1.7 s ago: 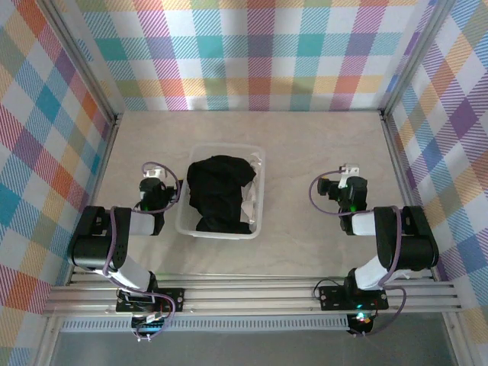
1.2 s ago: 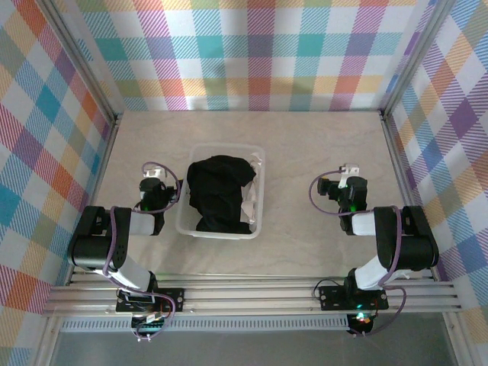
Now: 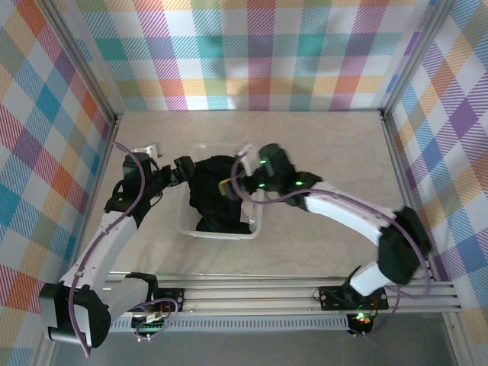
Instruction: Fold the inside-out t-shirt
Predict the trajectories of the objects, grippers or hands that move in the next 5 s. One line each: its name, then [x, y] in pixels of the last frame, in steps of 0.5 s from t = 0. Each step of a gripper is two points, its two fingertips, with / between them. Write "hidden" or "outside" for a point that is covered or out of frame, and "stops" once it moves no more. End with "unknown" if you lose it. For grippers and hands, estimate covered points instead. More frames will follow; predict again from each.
black t-shirt: [219, 192] [244, 153] [280, 124] [322, 148] [313, 175] [307, 179] [303, 181] [298, 179] [254, 170] [261, 197] [265, 204]
white plastic basket: [223, 191] [223, 191] [223, 191] [207, 176] [173, 145] [157, 135] [147, 133] [125, 132] stops
white garment: [229, 194] [229, 190] [228, 189] [211, 179] [176, 147] [159, 135] [152, 134] [136, 136] stops
robot's left gripper: [167, 169]/[189, 161] [152, 179]/[176, 168] [167, 186]/[190, 178] [176, 176]/[184, 176] [125, 137]/[142, 137] [183, 135]/[203, 134] [174, 139]/[182, 140] [148, 131]/[161, 133] [151, 117]/[172, 114] [180, 177]/[200, 173] [269, 228]/[282, 243]
robot's right gripper: [223, 183]/[243, 166] [211, 181]/[212, 180] [313, 73]/[314, 72] [327, 115]/[329, 115] [319, 137]/[321, 137] [293, 149]/[297, 149] [290, 152]/[294, 152] [277, 145]/[279, 145] [268, 114]/[269, 113] [268, 141]/[283, 138] [299, 208]/[319, 210]

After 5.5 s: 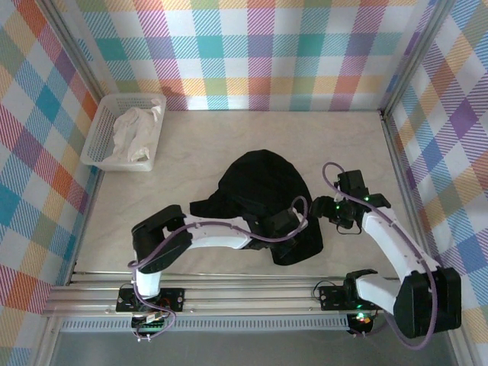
black t-shirt: [265, 204] [265, 204] [263, 202] [247, 182] [243, 155] [239, 154] [234, 113] [233, 122] [233, 153] [233, 174] [234, 173]
robot's left gripper: [288, 238]/[288, 238] [272, 195]/[272, 195] [259, 188]/[259, 188] [215, 131]/[215, 131] [152, 63]/[152, 63] [155, 104]/[155, 104] outside [188, 180]/[188, 180] [211, 208]/[231, 215] [264, 195]/[273, 201] [262, 178]/[263, 178]
robot's right gripper: [314, 211]/[332, 218] [298, 234]/[317, 239] [308, 237]/[324, 243] [327, 127]/[327, 127] [351, 76]/[352, 76] [319, 117]/[320, 117] outside [322, 140]/[323, 140] [306, 176]/[306, 176] [311, 165]/[311, 165] [273, 207]/[289, 194]

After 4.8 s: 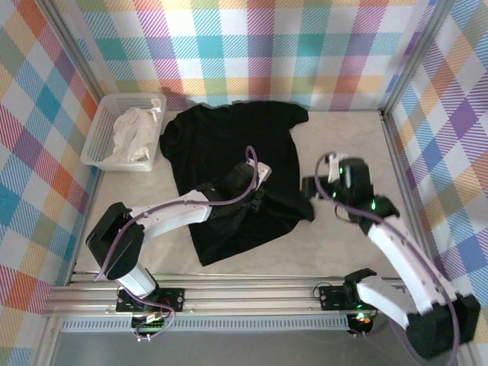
black t-shirt: [233, 175] [235, 169] [238, 170] [242, 171] [246, 172] [243, 176] [240, 179] [246, 185] [259, 183] [256, 174] [259, 172]
robot's left gripper: [261, 190]/[261, 190] [258, 166]/[258, 166] [248, 167]/[249, 167] [269, 142]/[270, 142] [252, 127]/[253, 128] [230, 119]/[231, 119] [186, 112]/[187, 112] [185, 168]/[185, 168] [219, 167]/[237, 167] [204, 158]/[204, 158] [197, 196]/[211, 193]
robot's right gripper: [306, 179]/[330, 177] [242, 219]/[251, 210] [242, 186]/[251, 177] [231, 175]/[242, 166] [248, 185]/[262, 178] [253, 185]/[257, 183] [240, 162]/[240, 162] [254, 146]/[255, 146] [262, 146]/[262, 146] [287, 104]/[288, 104] [274, 118]/[274, 118]

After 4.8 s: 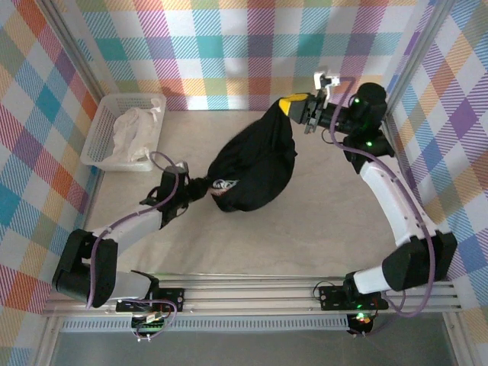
black t-shirt: [255, 162] [265, 187] [256, 166] [253, 164] [257, 182] [249, 188] [246, 178] [254, 160] [252, 169] [252, 179] [255, 172]
robot's left gripper: [197, 186]/[203, 184] [228, 173]/[244, 175] [215, 173]/[215, 173] [207, 190]/[222, 189] [247, 159]/[256, 162] [241, 152]/[241, 152] [224, 148]/[225, 148] [198, 99]/[198, 99] [202, 122]/[203, 122] [197, 175]/[213, 172] [211, 173]/[213, 172]
robot's right gripper: [282, 101]/[283, 101] [271, 130]/[271, 130] [287, 89]/[287, 88] [268, 107]/[268, 107] [267, 122]/[267, 122] [263, 167]/[280, 159] [263, 172]/[263, 172] [299, 101]/[300, 100] [277, 134]/[277, 133] [268, 139]/[269, 139] [272, 139]/[273, 139]

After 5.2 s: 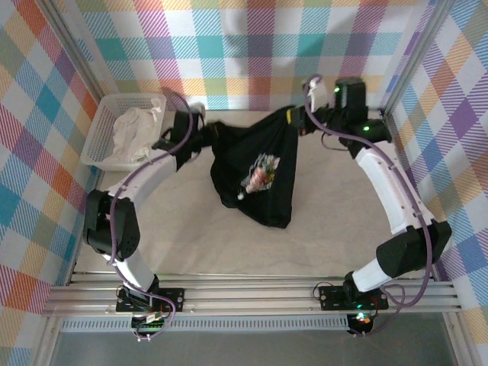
black t-shirt: [256, 166] [256, 164] [257, 169] [261, 178] stops
robot's left gripper: [212, 132]/[212, 132] [183, 91]/[183, 91] [206, 165]/[206, 165] [205, 165]/[205, 165] [204, 166]/[204, 166] [199, 167]/[200, 167] [184, 174]/[198, 172] [224, 192]/[237, 194] [244, 184]/[244, 184] [236, 172]/[236, 172] [234, 172]/[234, 172]
robot's right gripper: [289, 113]/[289, 112] [313, 121]/[314, 120] [275, 214]/[285, 207] [240, 203]/[250, 189] [231, 211]/[241, 193] [247, 192]/[248, 190] [242, 174]/[243, 174] [243, 172]/[243, 172] [249, 170]/[249, 170] [259, 159]/[268, 155] [251, 195]/[263, 186]

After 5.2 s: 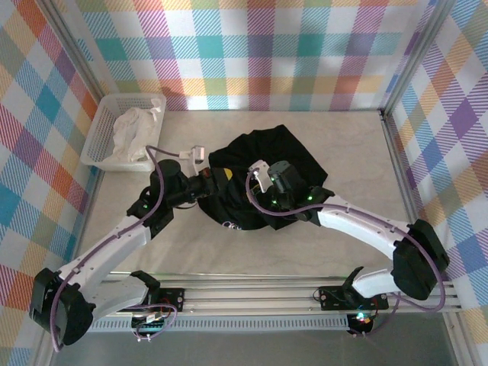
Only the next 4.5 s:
robot's left gripper: [231, 173]/[231, 173] [213, 174]/[213, 174] [219, 193]/[229, 192] [235, 181]/[235, 181] [236, 181]/[236, 181] [235, 182]/[236, 182] [212, 176]/[212, 176] [207, 194]/[213, 194] [213, 189]/[226, 194] [237, 199]/[240, 202]
robot's right gripper: [250, 192]/[251, 191] [246, 189]/[246, 188] [246, 183]/[246, 183] [265, 173]/[267, 172] [260, 192]/[268, 186] [253, 198]/[259, 194] [261, 180]/[261, 180] [257, 186]/[257, 186] [260, 190]/[260, 190] [260, 189]/[260, 189]

